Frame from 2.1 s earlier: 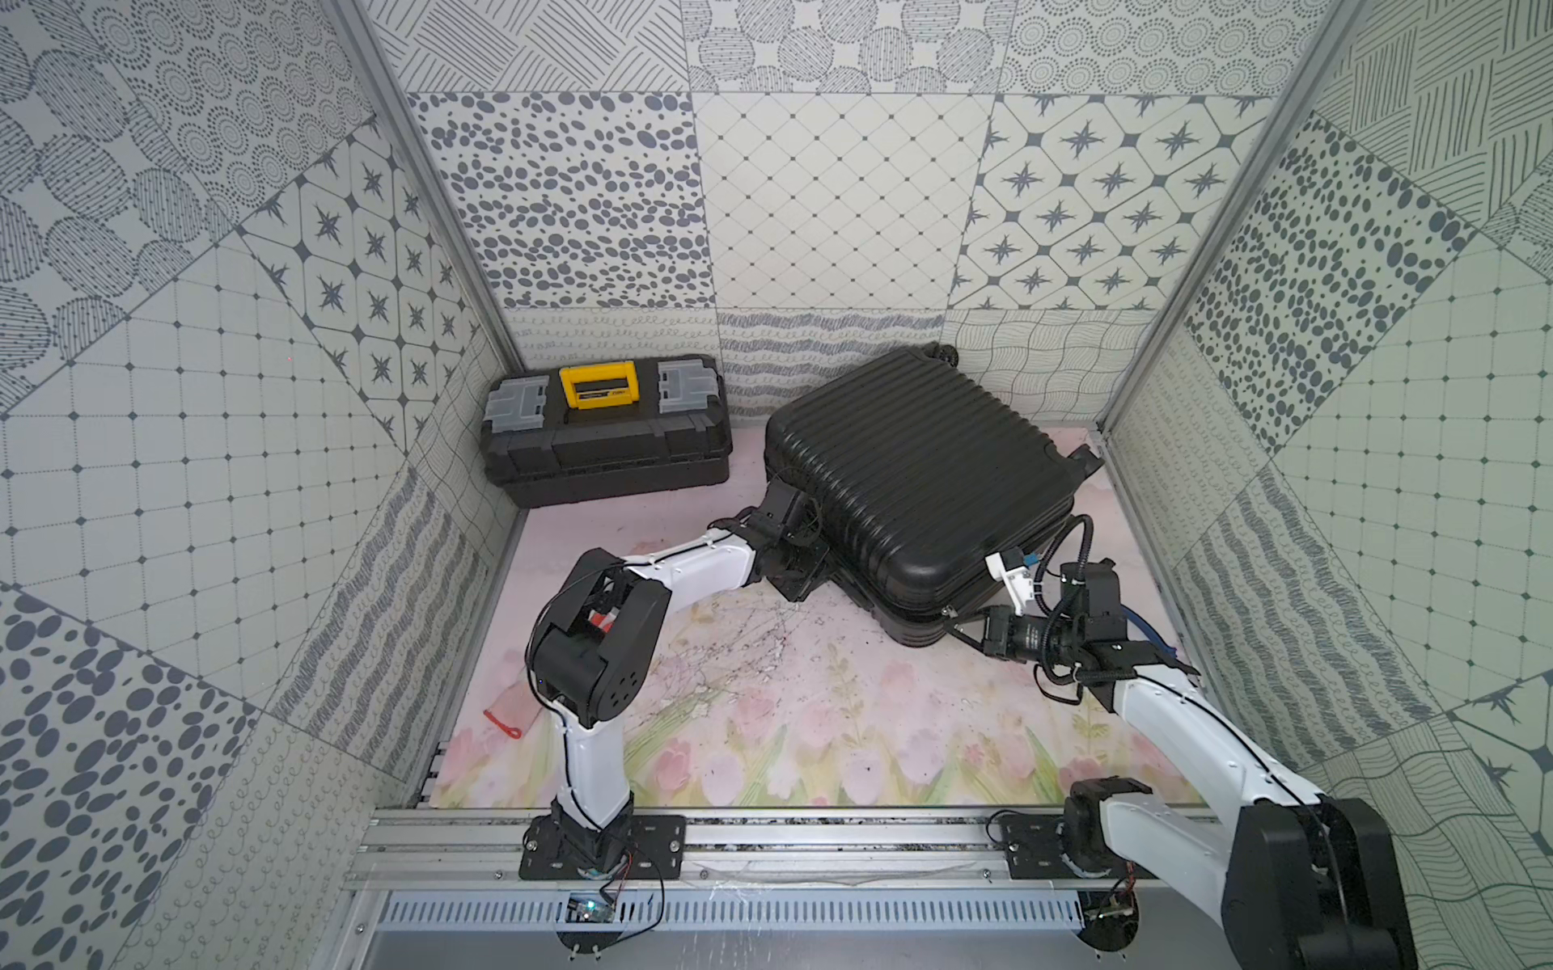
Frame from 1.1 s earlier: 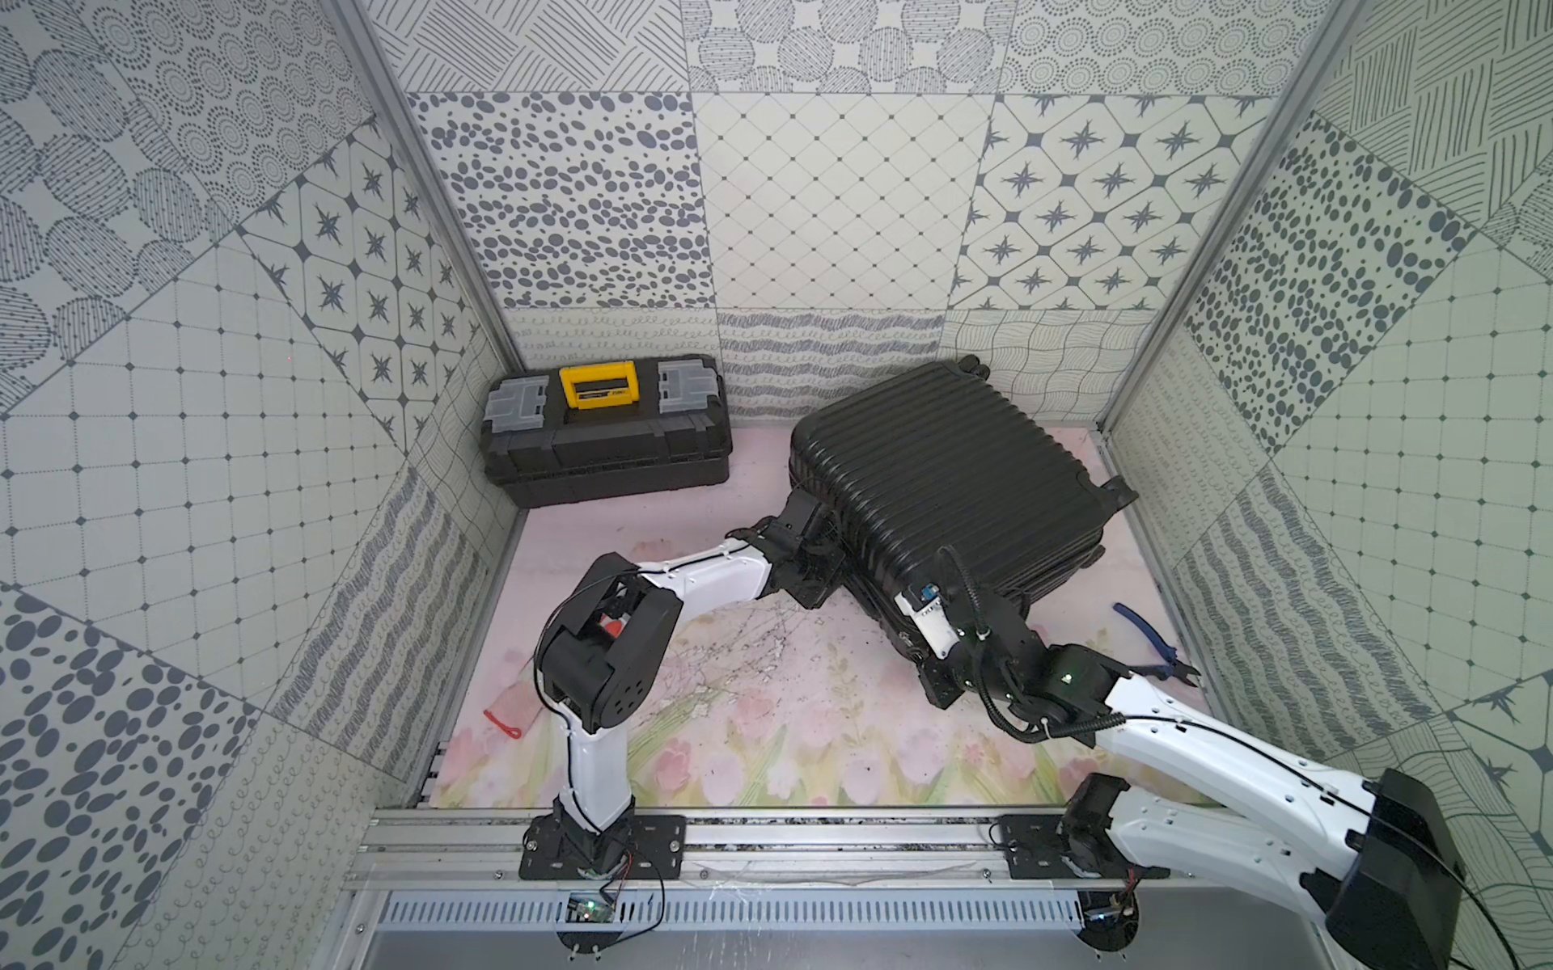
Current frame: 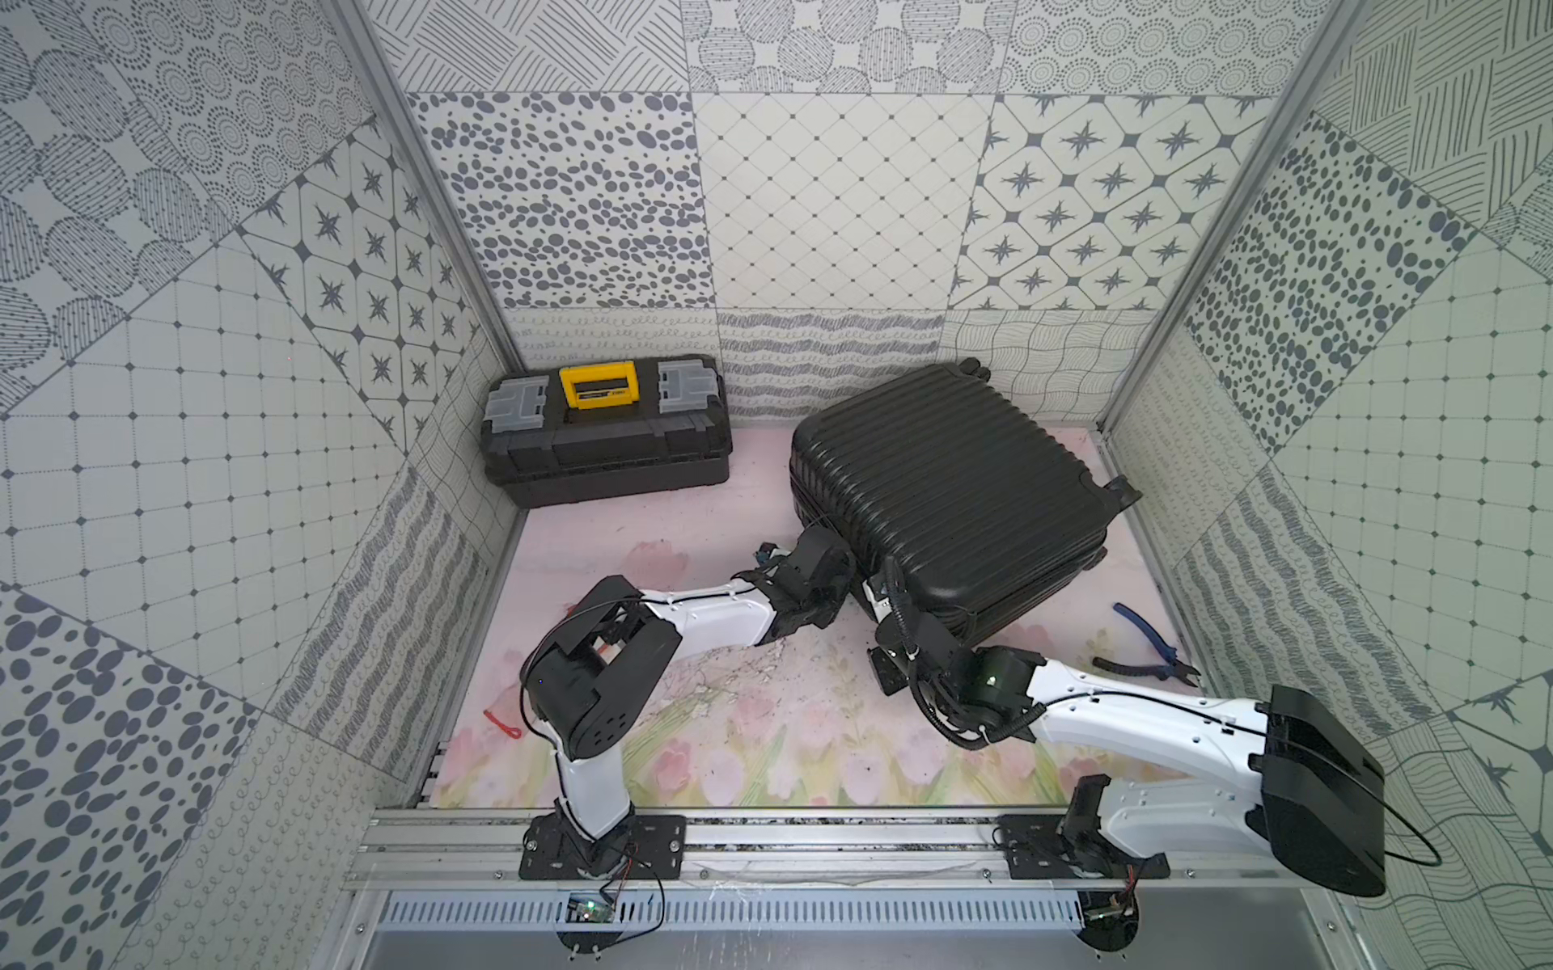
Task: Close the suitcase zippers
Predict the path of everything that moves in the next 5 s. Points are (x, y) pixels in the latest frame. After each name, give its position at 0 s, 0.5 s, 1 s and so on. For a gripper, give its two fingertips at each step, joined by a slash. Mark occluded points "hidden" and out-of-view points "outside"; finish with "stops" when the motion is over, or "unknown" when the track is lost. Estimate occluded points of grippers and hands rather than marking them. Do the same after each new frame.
black ribbed suitcase: (954, 500) (932, 492) (920, 487) (917, 493) (915, 499) (915, 500) (915, 500) (920, 502) (920, 513) (903, 521) (902, 521)
robot's left gripper: (849, 582)/(850, 580) (860, 598)/(860, 596) (862, 594)/(862, 593) (876, 615)/(880, 604) (842, 611)/(865, 581) (758, 455)/(799, 441) (786, 438)/(821, 432) (804, 447)/(833, 446) (797, 517)/(829, 517) (784, 586)/(819, 580) (725, 473)/(761, 458)
robot's right gripper: (876, 630)/(877, 630) (878, 624)/(879, 623) (856, 598)/(857, 597) (867, 617)/(882, 607) (905, 605)/(944, 588) (1014, 512)/(1064, 530) (1026, 490)/(1065, 521) (1024, 472)/(1059, 498) (1012, 455)/(1045, 465) (960, 432)/(992, 431) (1000, 411)/(1053, 411)

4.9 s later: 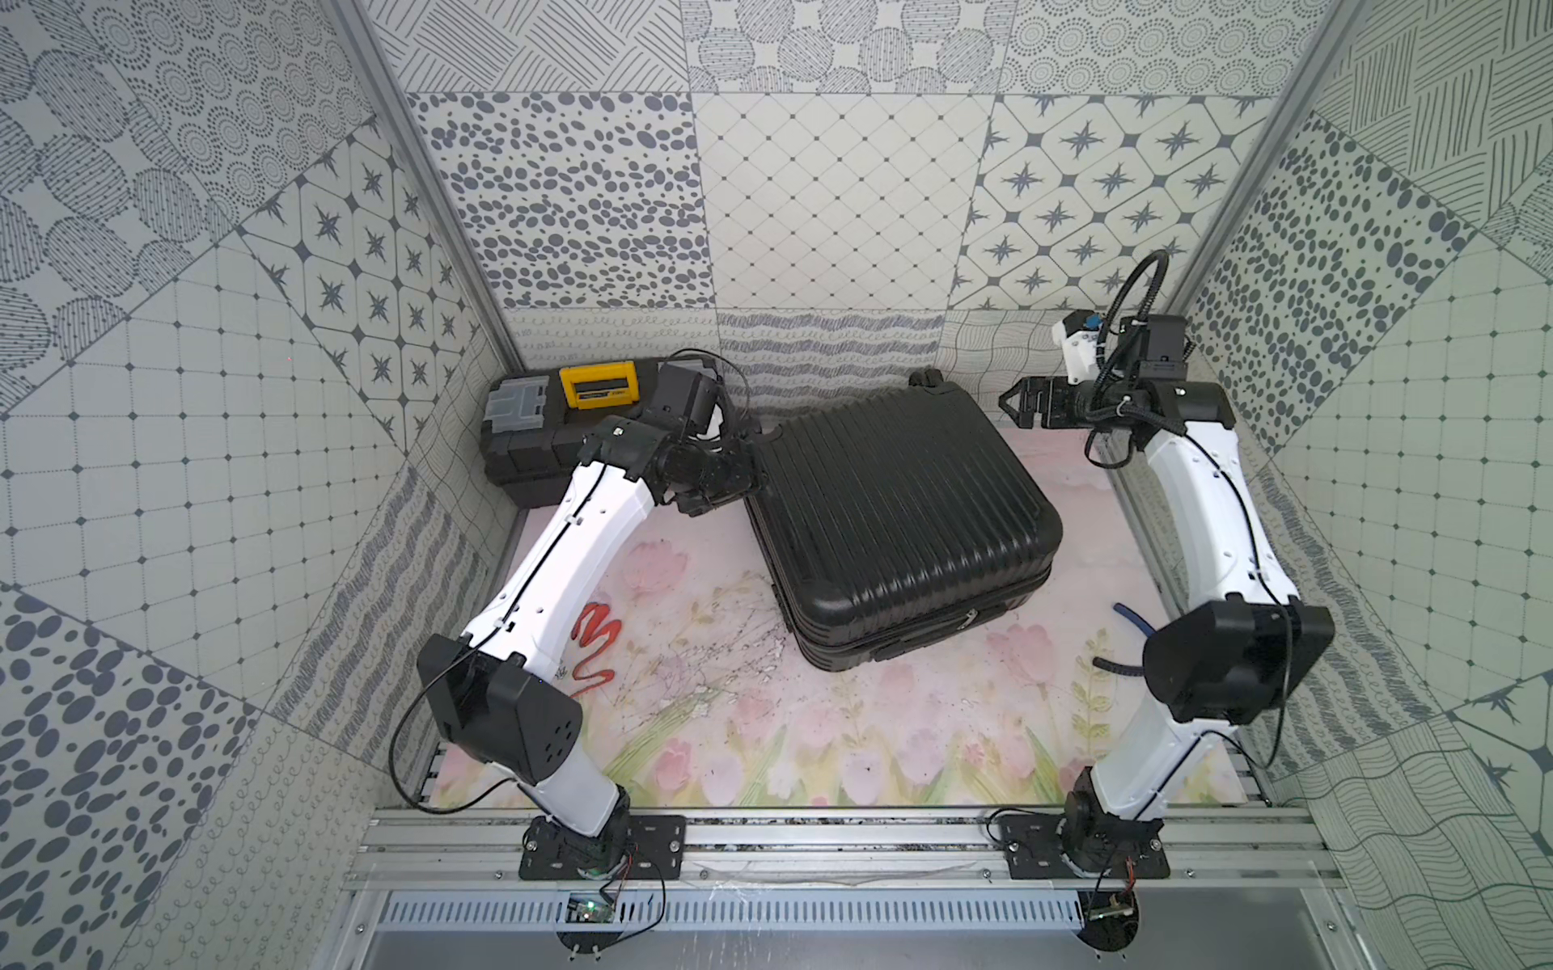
black ribbed suitcase: (903, 521) (898, 521) (898, 521) (893, 528) (897, 569) (891, 577) stops
robot's left gripper: (728, 495)/(766, 481) (733, 423)/(763, 408) (741, 436)/(766, 424) (743, 443)/(760, 434) (727, 516)/(745, 501) (722, 611)/(737, 589) (695, 648)/(739, 595) (649, 596)/(717, 617) (671, 619)/(681, 683) (722, 591)/(715, 648) (737, 603)/(730, 635)
robot's right gripper: (1000, 400)/(1052, 400) (964, 499)/(1018, 499) (983, 565)/(1041, 572) (984, 599)/(1040, 614) (984, 577)/(1029, 605) (989, 539)/(1034, 558) (974, 520)/(1016, 532) (979, 527)/(1021, 527) (986, 531)/(1028, 530) stops

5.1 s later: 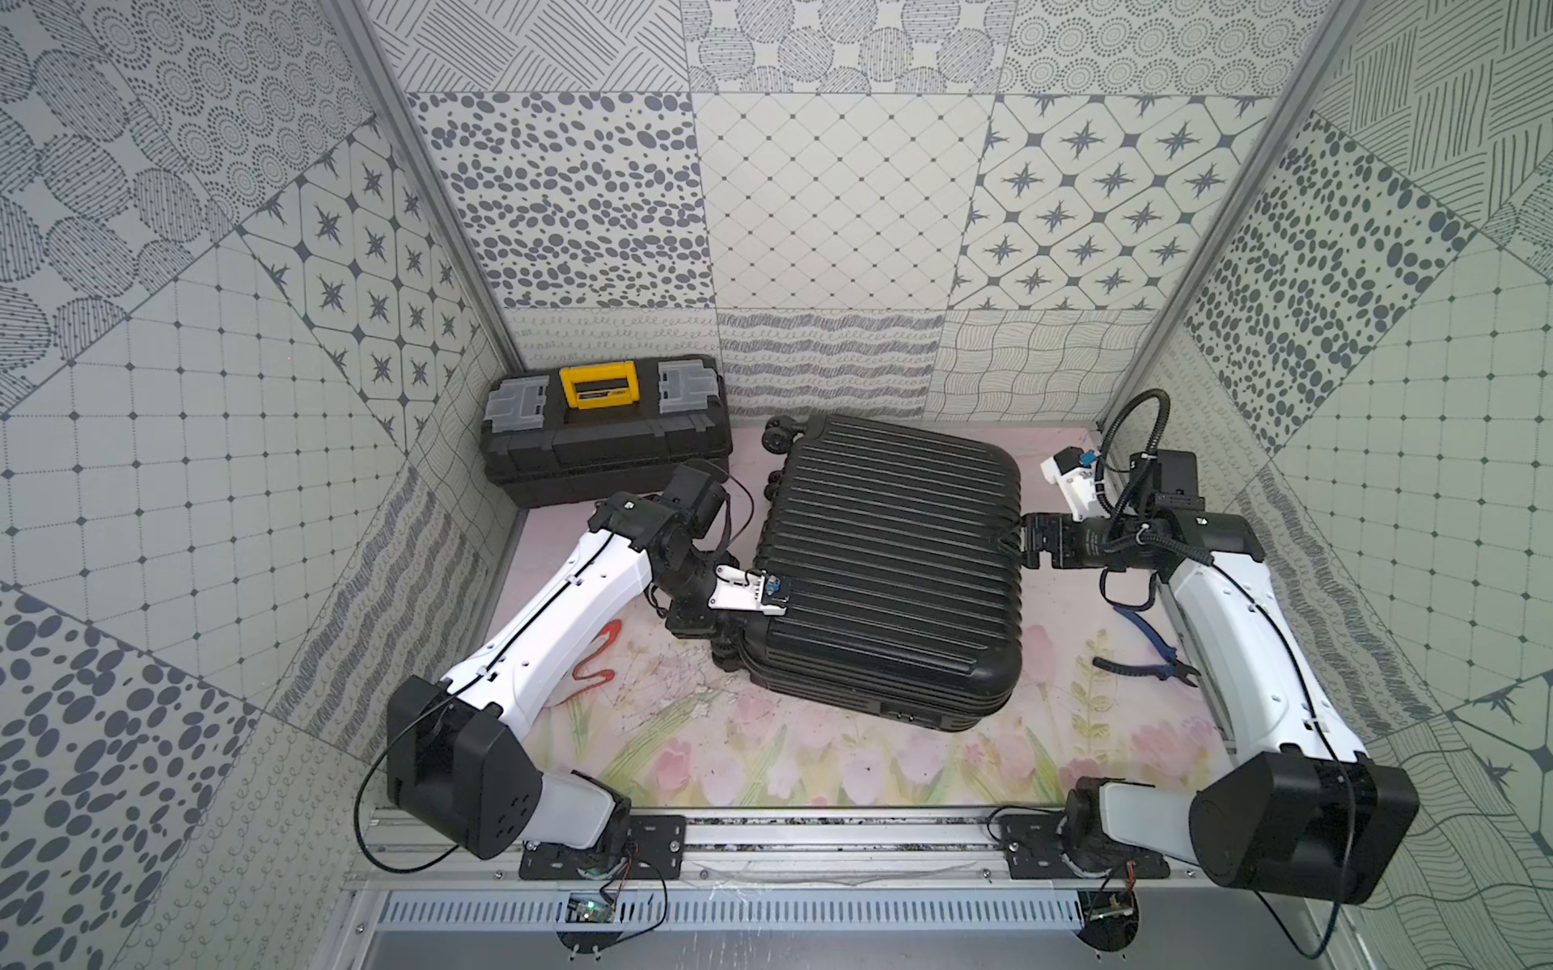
black ribbed suitcase: (883, 570) (883, 570) (871, 565) (841, 544) stops
robot's left gripper: (734, 600)/(726, 639) (727, 611)/(720, 634) (714, 590)/(709, 616) (686, 593)/(685, 620) (684, 606)/(682, 632) stops
robot's right gripper: (993, 539)/(1033, 540) (994, 542)/(1034, 543) (1022, 538)/(1066, 543) (1000, 581)/(1042, 576) (969, 558)/(988, 541) (954, 539)/(960, 515) (950, 541)/(952, 520) (948, 541)/(951, 516) (949, 544)/(946, 520) (946, 551)/(943, 532) (943, 533)/(944, 515)

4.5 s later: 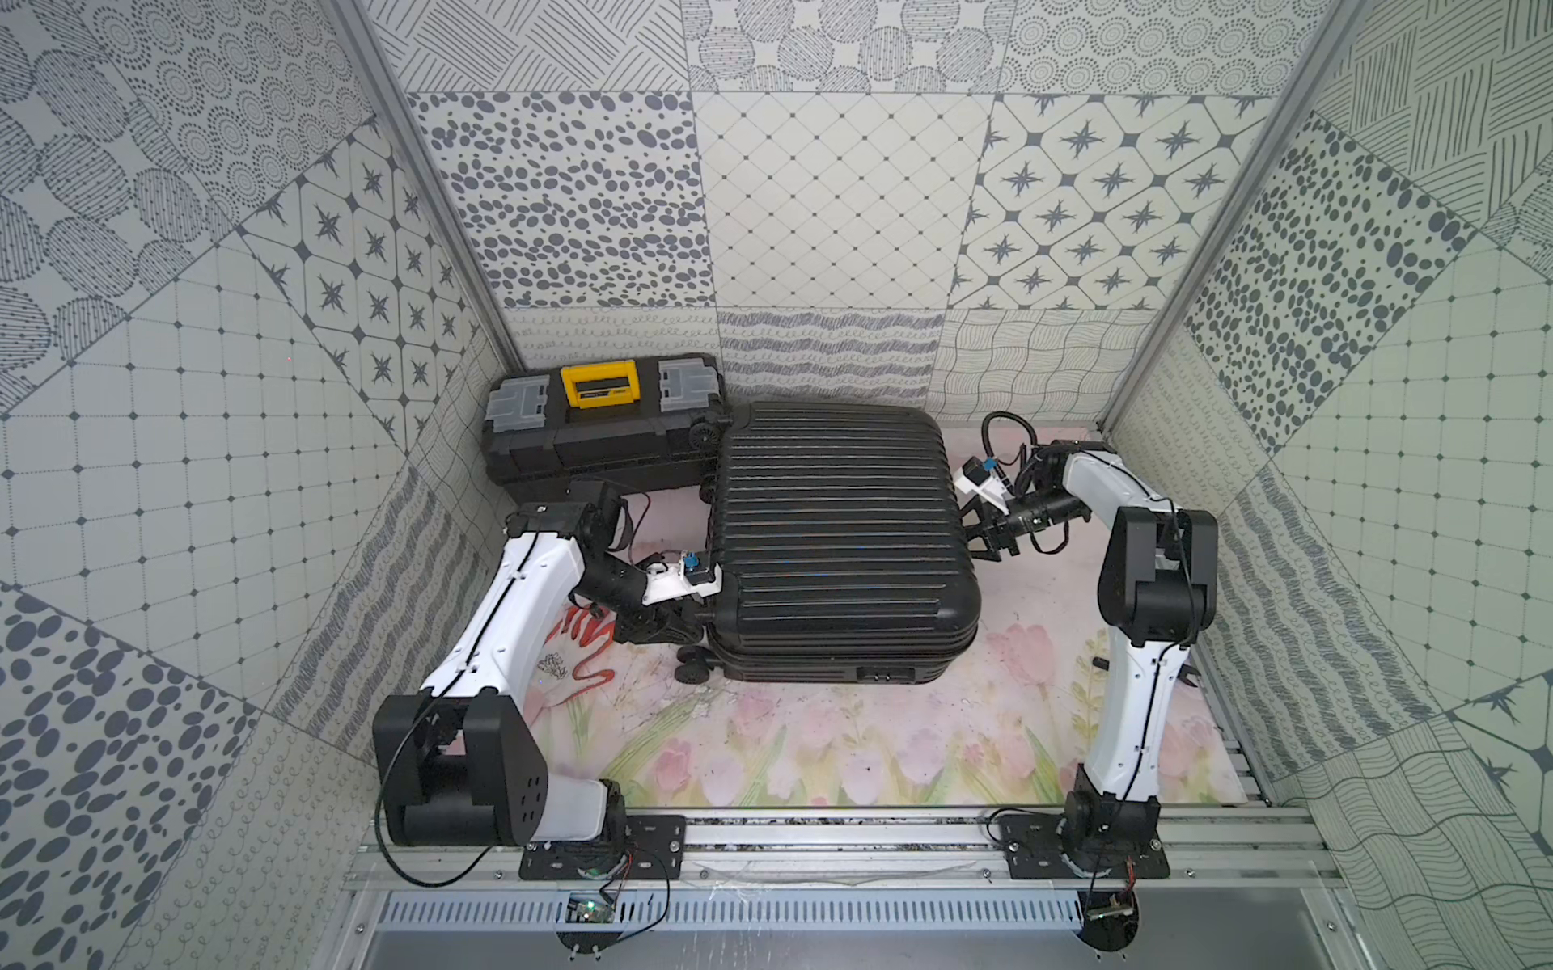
robot's left gripper: (694, 612)/(693, 636) (694, 611)/(693, 635) (695, 612)/(693, 635) (695, 613)/(693, 637) (695, 613)/(693, 636) (695, 613)/(693, 636) (695, 612)/(693, 636) (692, 613)/(691, 635) (686, 612)/(687, 636) (676, 597)/(679, 622) (682, 573)/(688, 599)
robot's right gripper: (946, 551)/(943, 532) (943, 533)/(944, 515) (941, 531)/(940, 512) (940, 530)/(938, 519) (938, 520)/(938, 516) (939, 520)/(939, 519) (946, 527)/(946, 526) (952, 557)/(953, 556) (969, 618)/(969, 617) (964, 662)/(964, 661) (973, 638)/(982, 624)

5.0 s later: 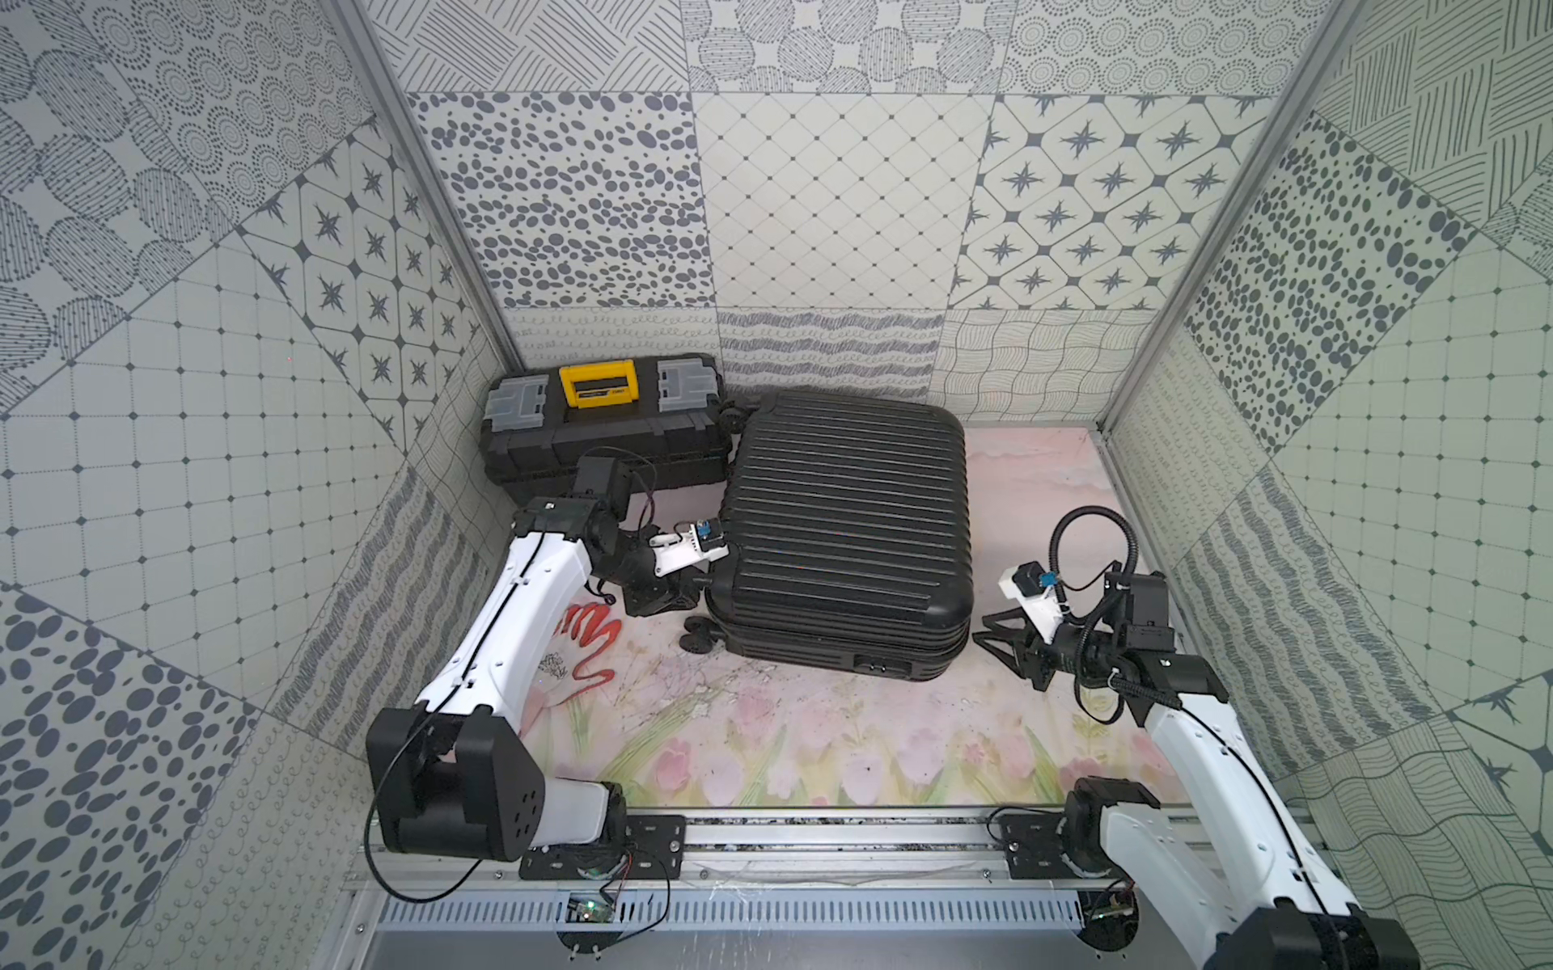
black ribbed suitcase: (842, 533) (844, 529) (844, 521) (840, 515) (837, 512) stops
robot's left gripper: (682, 573)/(688, 599) (692, 573)/(697, 598) (693, 559)/(698, 585) (693, 549)/(697, 574) (689, 542)/(691, 567) (687, 538)/(689, 563) stops
robot's right gripper: (973, 638)/(982, 624) (976, 595)/(988, 575) (984, 598)/(988, 579) (966, 586)/(966, 567) (957, 585)/(957, 568) (952, 582)/(953, 569) (945, 591)/(949, 581) (940, 588)/(942, 584) (945, 583)/(945, 580) (951, 579)/(951, 577) (961, 570)/(960, 568)

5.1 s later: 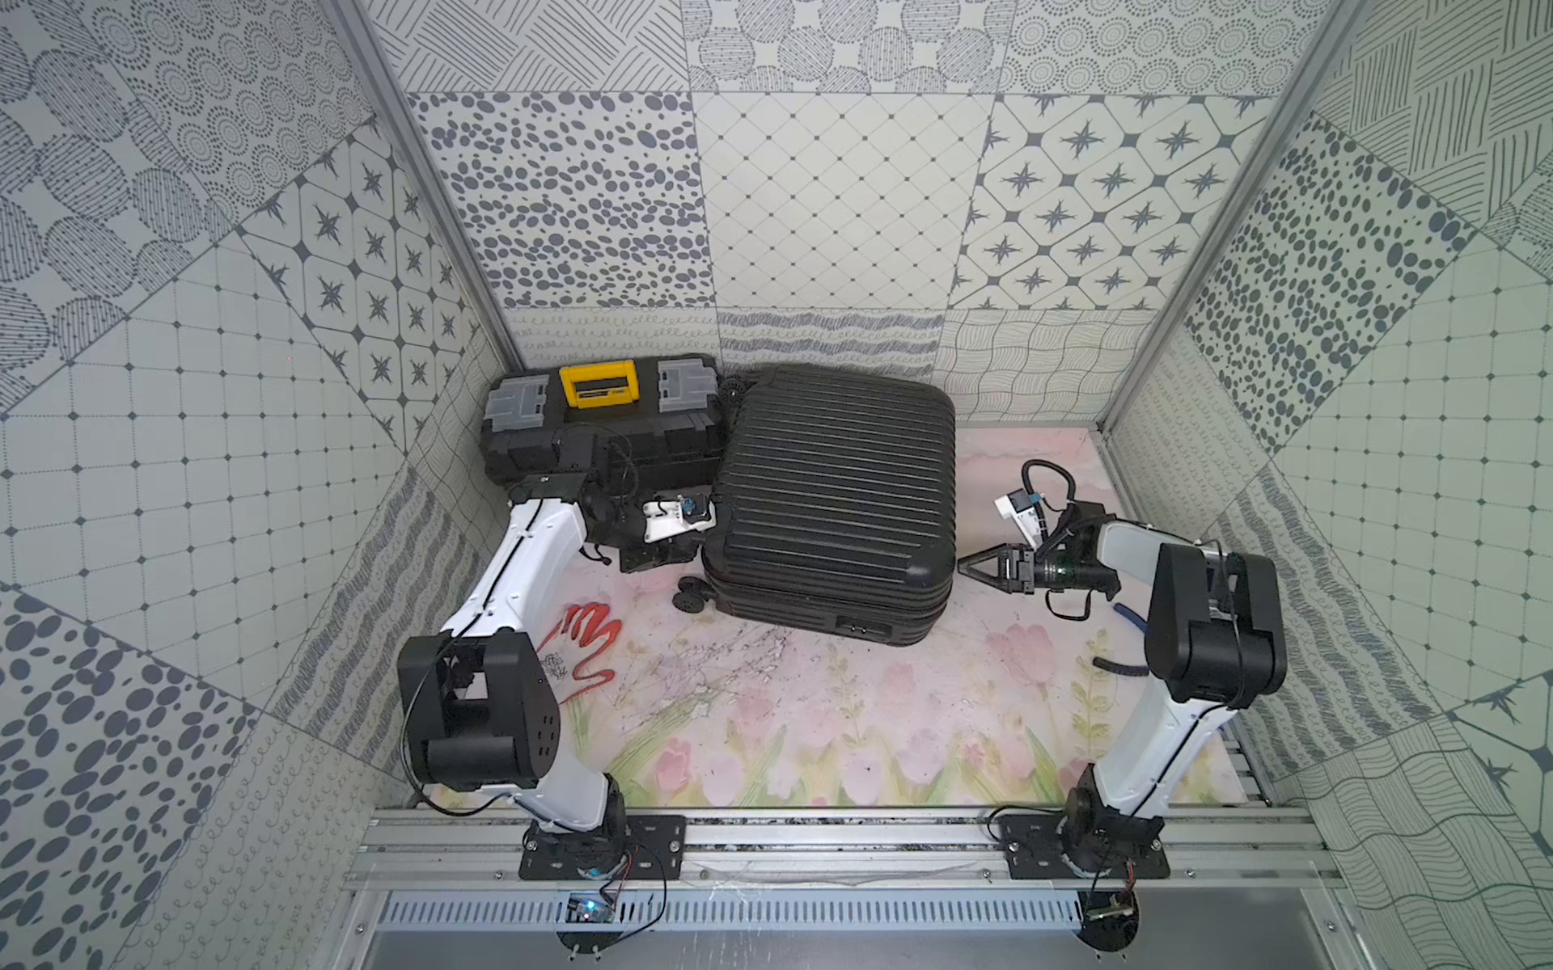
black ribbed suitcase: (830, 504) (830, 504) (830, 504) (830, 504) (830, 504) (830, 504) (830, 504) (830, 504) (833, 503) (849, 510) (876, 524)
robot's left gripper: (686, 529)/(688, 555) (686, 529)/(688, 555) (686, 529)/(688, 555) (686, 529)/(688, 555) (686, 530)/(688, 556) (687, 530)/(689, 556) (687, 530)/(689, 556) (686, 528)/(688, 554) (686, 529)/(688, 554) (696, 540)/(701, 564) (740, 595)/(749, 619)
robot's right gripper: (960, 567)/(959, 564) (956, 565)/(951, 554) (952, 578)/(946, 568) (961, 572)/(957, 564) (960, 579)/(957, 573) (951, 578)/(951, 568) (947, 581)/(949, 572) (946, 570)/(946, 569) (950, 598)/(950, 597) (934, 632)/(935, 630) (870, 661)/(870, 659)

